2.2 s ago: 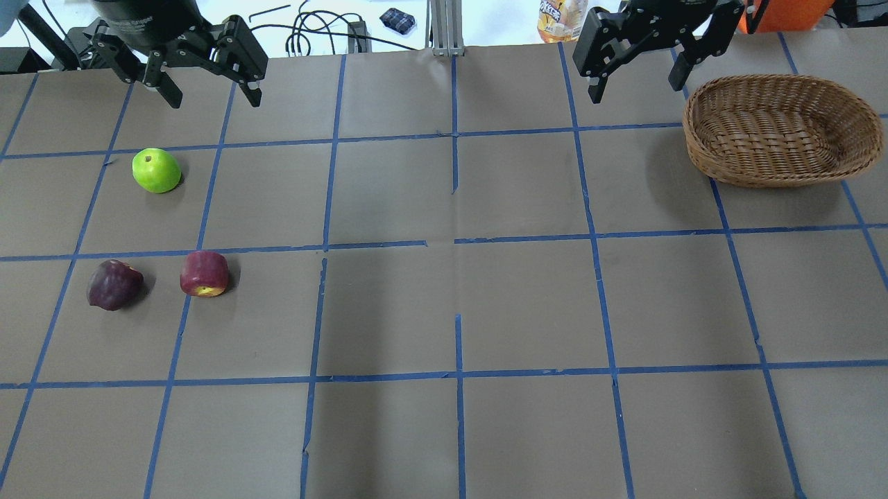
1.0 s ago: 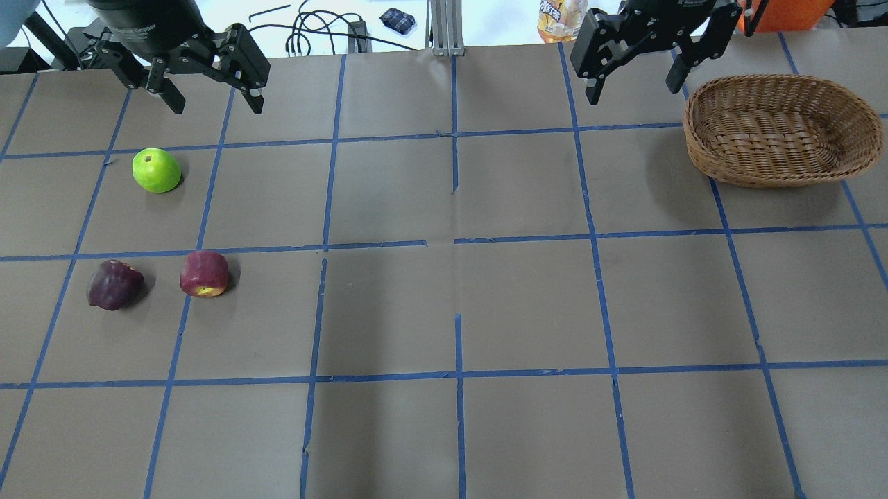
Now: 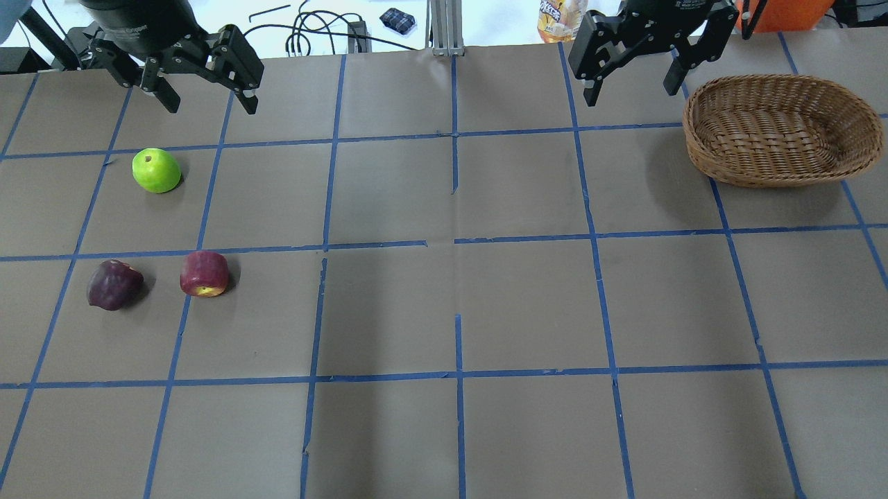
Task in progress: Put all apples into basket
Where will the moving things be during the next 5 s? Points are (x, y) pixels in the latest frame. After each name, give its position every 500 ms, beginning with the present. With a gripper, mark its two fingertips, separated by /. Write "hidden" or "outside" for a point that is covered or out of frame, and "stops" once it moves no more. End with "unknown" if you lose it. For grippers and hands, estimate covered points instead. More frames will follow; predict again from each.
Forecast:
red apple with yellow end: (205, 273) (205, 273) (205, 273) (205, 273) (205, 273) (205, 273) (205, 273) (205, 273) (214, 263) (276, 224) (402, 239)
robot's left gripper: (180, 108)/(252, 109) (169, 108)/(239, 111) (170, 109)/(240, 112) (165, 113)/(236, 116) (169, 139)/(234, 140) (159, 209)/(212, 207) (169, 245)/(218, 242) (178, 276)/(225, 274) (188, 270)/(227, 268) (262, 230)/(302, 222) (387, 246)/(429, 236)

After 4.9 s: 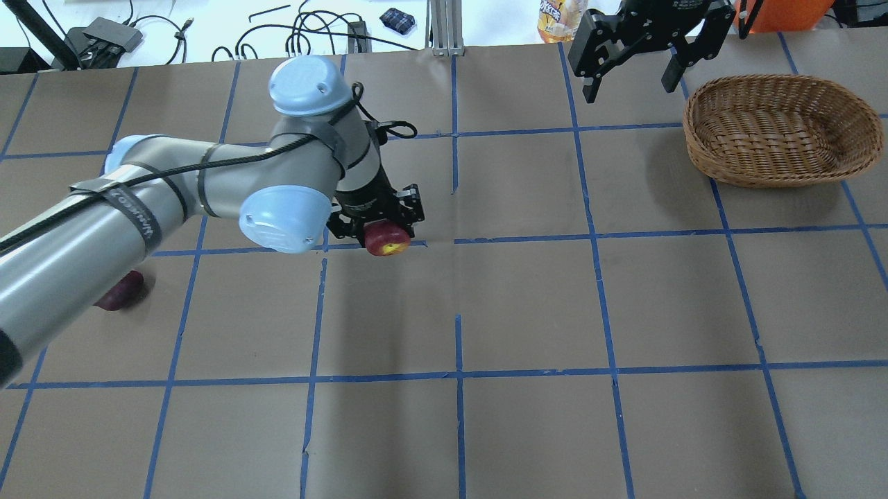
red apple with yellow end: (386, 236) (462, 251) (476, 248) (494, 241) (482, 246) (485, 246) (487, 247) (498, 230) (565, 174) (660, 137) (740, 131)
robot's left gripper: (367, 242)/(409, 233) (443, 263)/(482, 248) (457, 260)/(494, 242) (448, 242)/(492, 216) (366, 208)/(411, 188) (229, 193)/(278, 187) (100, 214)/(152, 221) (65, 255)/(112, 263) (83, 257)/(122, 269) (95, 267)/(132, 277) (99, 278)/(136, 286)
robot's right gripper: (590, 98)/(663, 89) (592, 100)/(664, 91) (589, 99)/(661, 91) (571, 131)/(639, 129) (523, 180)/(580, 172) (476, 231)/(525, 216) (466, 256)/(511, 239) (468, 248)/(504, 234) (535, 177)/(575, 168) (673, 115)/(714, 106) (766, 137)/(800, 124)

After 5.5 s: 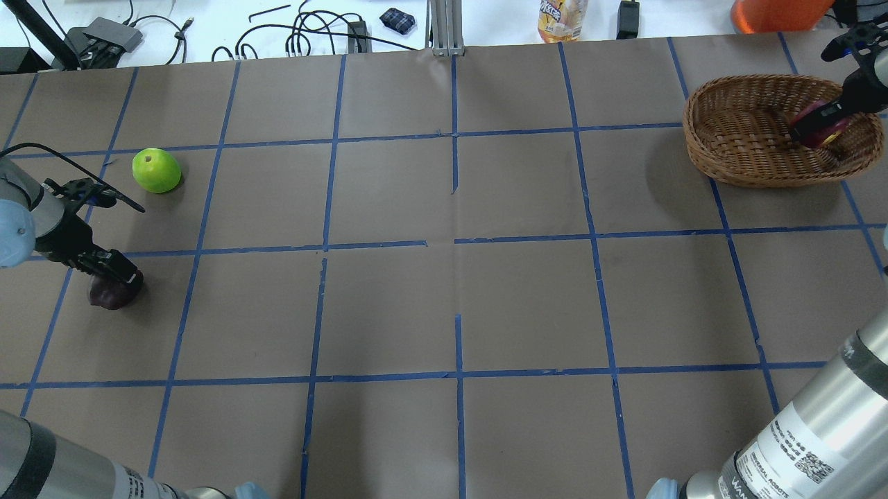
dark purple apple: (115, 286) (117, 282) (134, 269) (193, 231) (252, 194) (348, 204) (418, 218) (465, 242) (476, 247) (475, 249) (470, 253)
robot's left gripper: (104, 277)/(138, 285) (107, 269)/(140, 278) (106, 269)/(138, 278) (115, 229)/(154, 234) (228, 186)/(272, 191) (326, 205)/(370, 201) (416, 221)/(457, 208) (449, 246)/(494, 236) (390, 219)/(440, 209) (247, 189)/(296, 182) (137, 170)/(186, 171)
robot's right gripper: (796, 136)/(831, 121) (797, 129)/(836, 112) (738, 114)/(779, 102) (628, 114)/(681, 108) (560, 99)/(623, 91) (570, 109)/(640, 100) (571, 118)/(639, 108) (569, 131)/(635, 122) (567, 135)/(632, 126) (500, 183)/(561, 179) (470, 236)/(523, 241)

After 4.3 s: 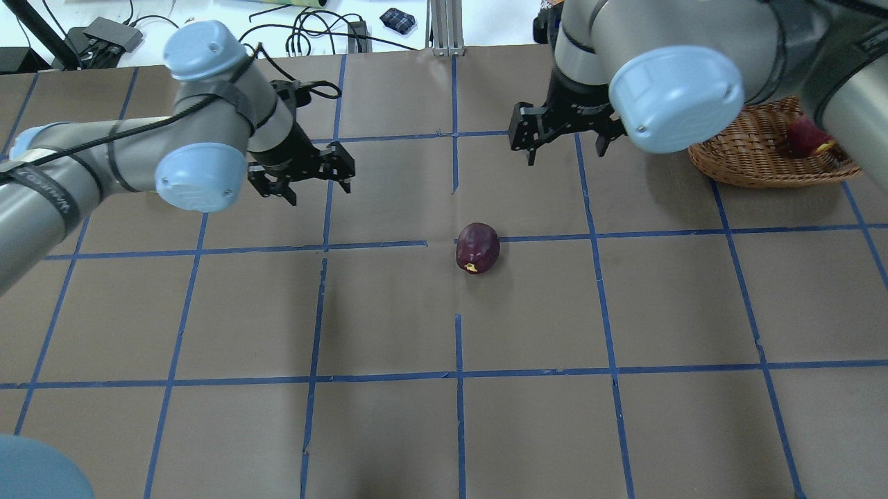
dark purple apple: (477, 248) (471, 252) (470, 254) (470, 256) (472, 255) (475, 253) (533, 219) (644, 153) (750, 108) (762, 127) (755, 130)
green apple: hidden (157, 171) (157, 171) (157, 171) (159, 168) (164, 162) (225, 170) (340, 191) (448, 216) (475, 239) (486, 251)
robot's left gripper: (296, 200)/(345, 189) (167, 180)/(215, 178) (119, 149)/(168, 152) (122, 165)/(167, 164) (135, 170)/(175, 167) (133, 163)/(170, 159) (187, 163)/(227, 155) (292, 184)/(334, 170) (427, 223)/(470, 206) (472, 264)/(512, 247) (445, 226)/(496, 213)
robot's right gripper: (530, 161)/(594, 154) (472, 221)/(527, 225) (464, 242)/(516, 248) (450, 238)/(500, 244) (451, 247)/(500, 251) (452, 255)/(499, 258) (474, 216)/(515, 218) (611, 115)/(654, 111) (729, 111)/(768, 99) (762, 129)/(805, 116) (720, 97)/(765, 83)

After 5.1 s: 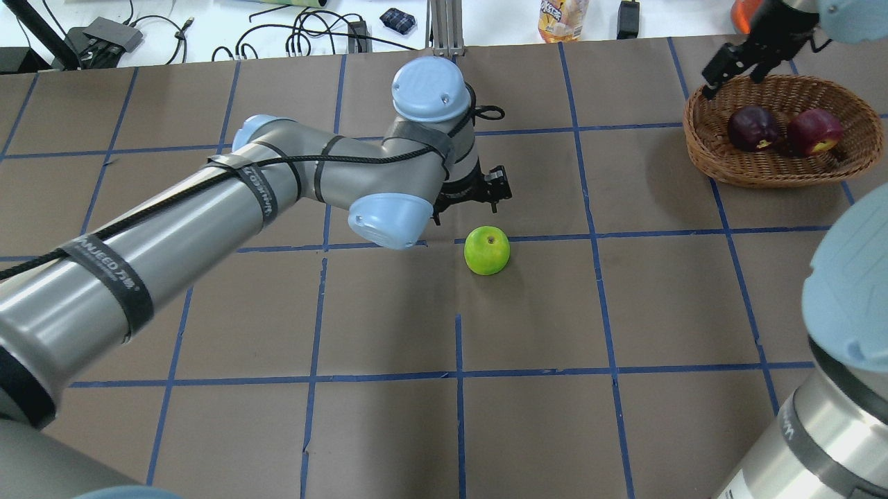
green apple: (486, 251) (486, 251) (486, 251) (486, 251) (486, 251) (503, 219) (581, 150) (651, 114) (686, 112) (720, 110) (729, 109)
robot's left gripper: (438, 220)/(489, 208) (323, 173)/(378, 169) (195, 151)/(261, 157) (173, 160)/(243, 164) (158, 151)/(230, 152) (160, 153)/(231, 153) (171, 155)/(242, 154) (188, 159)/(256, 155) (185, 154)/(254, 149) stops
robot's right gripper: (704, 95)/(749, 82) (531, 126)/(586, 123) (464, 190)/(517, 192) (467, 228)/(517, 229) (462, 247)/(511, 247) (467, 238)/(509, 236) (555, 149)/(599, 144) (688, 100)/(729, 89) (715, 122)/(757, 107) (734, 112)/(780, 96) (722, 84)/(782, 75)

